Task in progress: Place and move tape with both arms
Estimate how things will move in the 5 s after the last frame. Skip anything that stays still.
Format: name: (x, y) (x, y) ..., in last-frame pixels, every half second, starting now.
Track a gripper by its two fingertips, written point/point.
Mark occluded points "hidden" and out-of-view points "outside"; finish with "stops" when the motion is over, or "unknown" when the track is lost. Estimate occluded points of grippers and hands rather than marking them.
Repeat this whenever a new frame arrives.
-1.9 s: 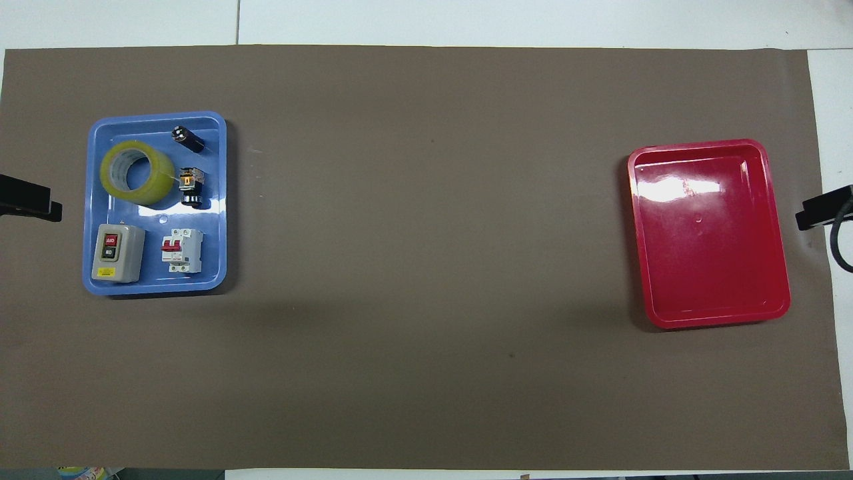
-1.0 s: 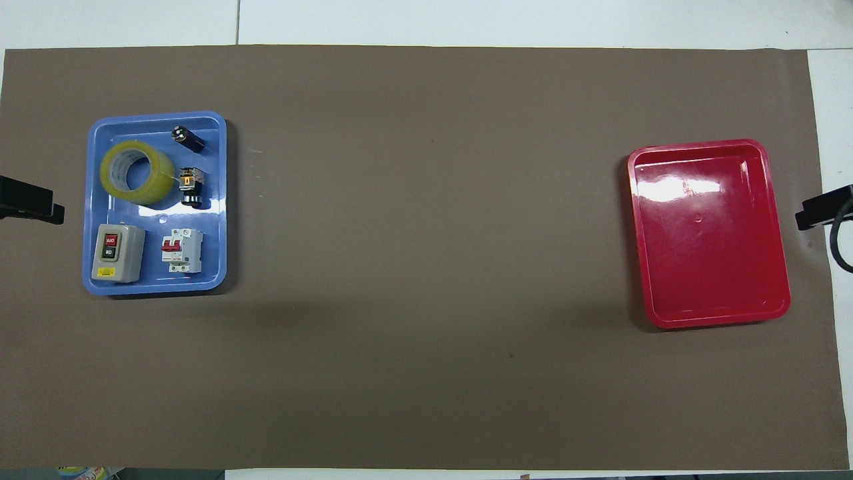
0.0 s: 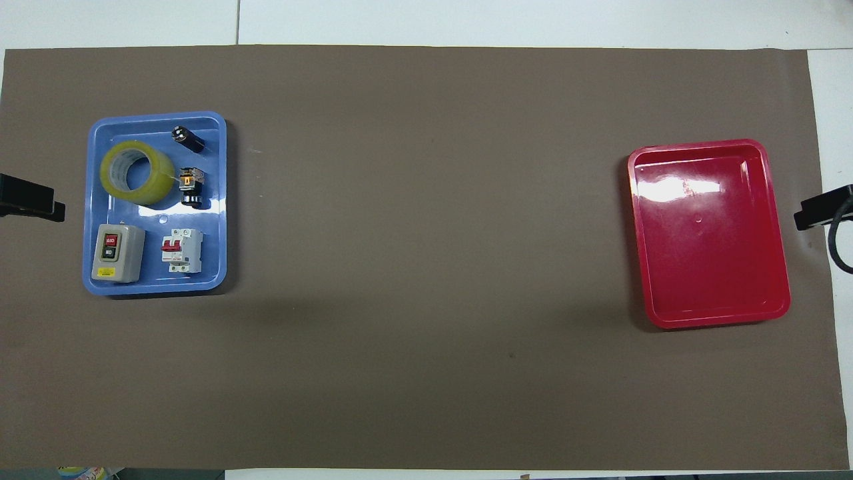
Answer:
yellow tape roll: (137, 172) (137, 172) (137, 172) (137, 172) (137, 172) (137, 172) (127, 167) (148, 167) (262, 186) (384, 213) (432, 221)
robot's left gripper: (50, 212)/outside (74, 175)/(12, 187) (104, 160)/(53, 179) (128, 169)/(84, 192) (125, 178)/(86, 200) (137, 178)/(98, 199) (119, 180)/(109, 186) (88, 170)/(77, 176) (250, 192)/(238, 195) (364, 212)/(354, 216) (417, 224)/(406, 226)

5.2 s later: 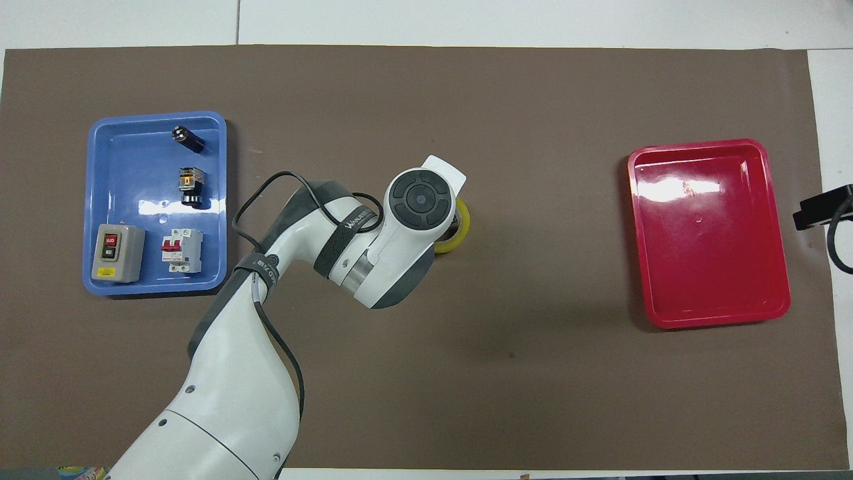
yellow tape roll: (439, 221) (439, 221) (439, 221) (439, 221) (439, 221) (439, 221) (443, 225) (457, 224) (576, 206) (697, 211) (714, 226)
robot's left gripper: (420, 222)/(407, 225) (414, 203)/(366, 216) (265, 184)/(208, 195) (133, 189)/(69, 196) (74, 198)/(4, 206) (80, 207)/(12, 216) (70, 215)/(2, 222) stops
robot's right gripper: outside/(807, 219) outside/(803, 219) (801, 194)/(730, 203) (544, 189)/(486, 194) (495, 212)/(447, 217) (495, 220)/(454, 224) (487, 225)/(459, 228) (485, 226)/(474, 227) (636, 181)/(625, 184) (750, 199)/(739, 203) (748, 215)/(738, 219)

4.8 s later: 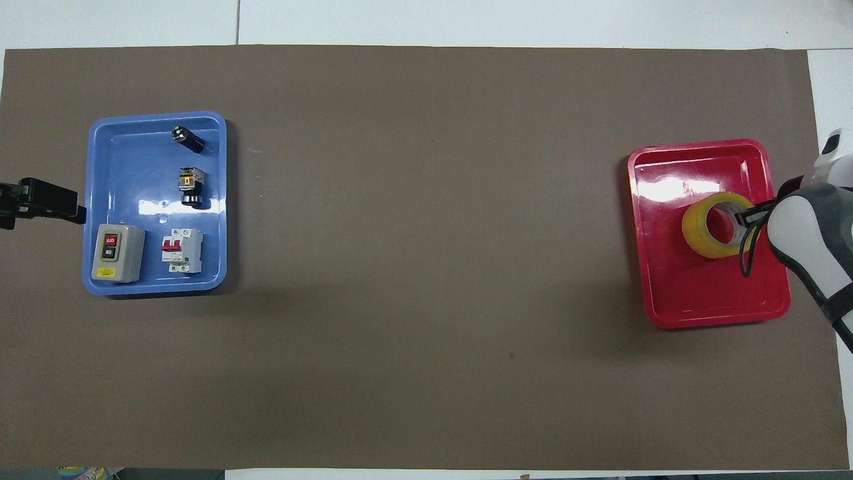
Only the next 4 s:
yellow tape roll: (720, 225) (706, 227) stops
robot's right gripper: (754, 212)/(744, 216) (736, 214)/(726, 218) (763, 203)/(726, 214) outside/(802, 191) outside/(851, 225) outside/(827, 225) outside/(827, 224) outside/(828, 220) outside/(823, 216)

